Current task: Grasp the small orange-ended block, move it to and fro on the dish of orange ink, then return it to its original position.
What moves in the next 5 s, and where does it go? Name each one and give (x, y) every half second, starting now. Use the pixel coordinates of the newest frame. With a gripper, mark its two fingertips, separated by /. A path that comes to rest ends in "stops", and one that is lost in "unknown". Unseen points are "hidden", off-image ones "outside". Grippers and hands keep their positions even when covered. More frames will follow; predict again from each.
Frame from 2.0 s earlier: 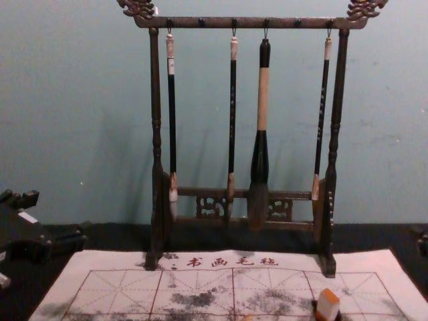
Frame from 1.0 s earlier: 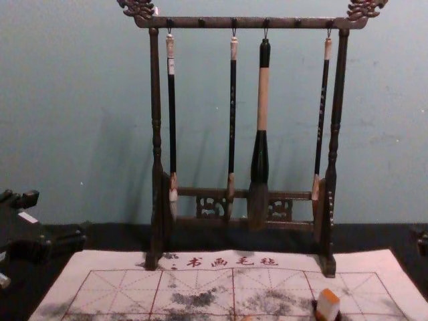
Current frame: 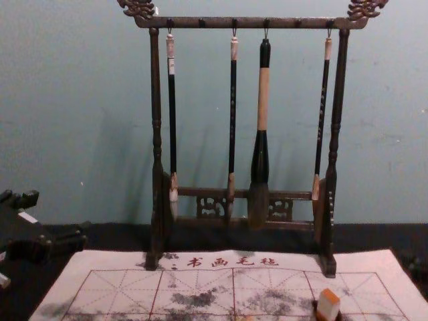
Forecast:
small orange ink block with white band: (326, 310) (326, 310) (326, 310) (326, 310) (326, 310) (326, 310) (326, 310) (328, 310) (332, 301) (324, 277) (296, 249)
robot's right gripper: (407, 253)/outside (362, 320)/(406, 283) (315, 310)/(358, 273) (300, 305)/(341, 269) (295, 318)/(338, 280) (295, 317)/(337, 279) (301, 309)/(329, 284) (314, 300)/(322, 293) (318, 294)/(323, 289) (330, 251)/(335, 247) (299, 213)/(304, 210)

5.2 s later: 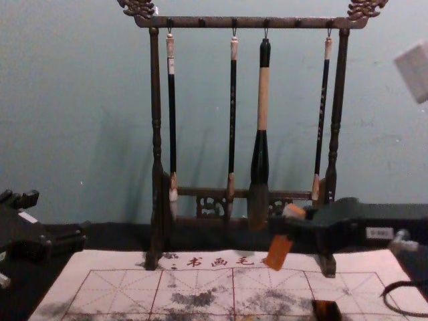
small orange ink block with white band: (285, 237) (252, 270) (242, 291) (239, 301) (236, 304) (241, 305) (250, 310) (239, 314) (240, 314) (245, 314) (251, 314)
robot's right gripper: (275, 221)/(279, 217) (237, 255)/(241, 251) (230, 280)/(233, 275) (226, 292)/(228, 287) (221, 299)/(223, 294) (225, 299)/(228, 293) (235, 309)/(238, 303) (222, 320)/(224, 313) (210, 310)/(213, 303) (228, 302)/(230, 296) (237, 312)/(239, 305)

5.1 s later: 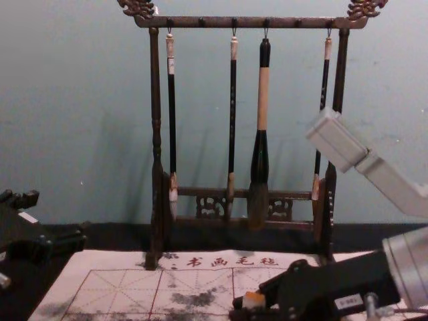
small orange ink block with white band: (252, 314) (239, 311) (232, 308) (249, 307) (245, 313) (227, 315) (234, 310) (243, 299) (260, 267) (277, 235) (304, 241)
robot's right gripper: (236, 315)/(238, 308) (216, 317)/(219, 310) (214, 304)/(217, 298) (236, 304)/(238, 298) outside/(231, 315) (206, 317)/(208, 310) (216, 303)/(218, 297) (225, 301)/(227, 295) (225, 258)/(228, 252) (246, 213)/(249, 208) (301, 220)/(305, 216)

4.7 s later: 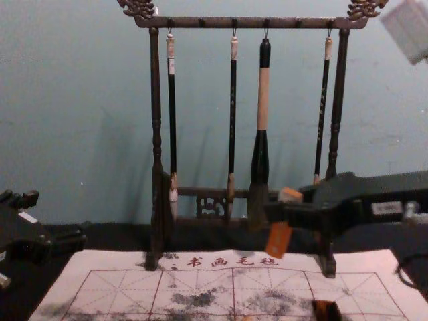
small orange ink block with white band: (284, 223) (317, 253) (343, 278) (340, 281) (337, 286) (334, 294) (331, 302) (330, 307) (331, 308) stops
robot's right gripper: (271, 208)/(274, 203) (320, 241)/(324, 237) (330, 260)/(335, 256) (328, 264)/(333, 260) (324, 268)/(328, 264) (319, 279)/(324, 275) (316, 292)/(320, 288) (315, 299)/(320, 295) (312, 301)/(321, 292) (301, 309)/(327, 285) (294, 279)/(333, 248)

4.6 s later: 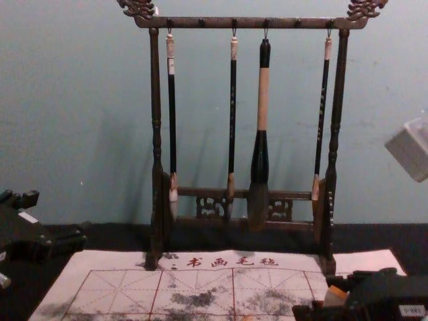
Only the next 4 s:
robot's right gripper: (300, 310)/(329, 283) (301, 244)/(342, 215) (360, 253)/(409, 225) (362, 264)/(411, 236) stops

